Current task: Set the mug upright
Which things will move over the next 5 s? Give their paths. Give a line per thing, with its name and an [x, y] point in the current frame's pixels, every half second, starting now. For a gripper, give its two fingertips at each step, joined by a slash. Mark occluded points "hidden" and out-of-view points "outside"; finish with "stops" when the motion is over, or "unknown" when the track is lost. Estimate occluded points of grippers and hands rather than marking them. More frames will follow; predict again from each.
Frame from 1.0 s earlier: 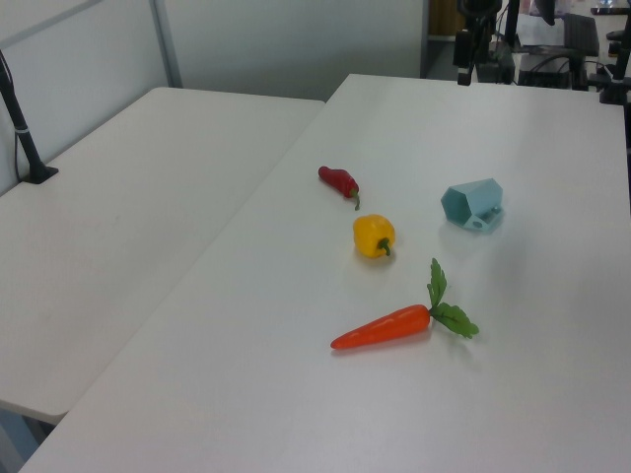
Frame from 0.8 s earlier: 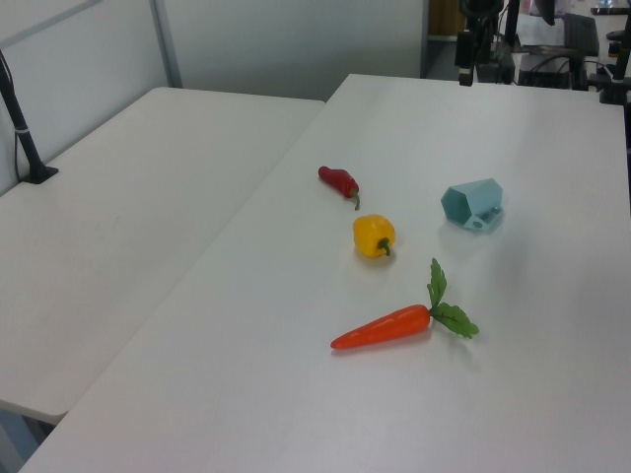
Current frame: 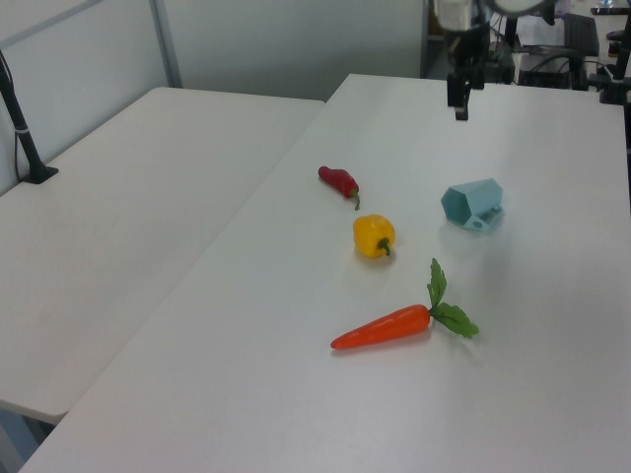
light blue hexagonal mug: [473, 204] [473, 204] [473, 204] [475, 204] [480, 202] [483, 192] [464, 180] [436, 201] [448, 202] stops
gripper: [477, 91]/[462, 120] [475, 145]/[455, 181] [475, 174]/[457, 209] [482, 183]/[472, 208] [487, 181]/[484, 192] [491, 176]/[490, 180] [467, 163]/[466, 167] [438, 191]/[437, 193] [443, 182]/[442, 199] [445, 127]/[437, 152] [481, 70]/[464, 88]

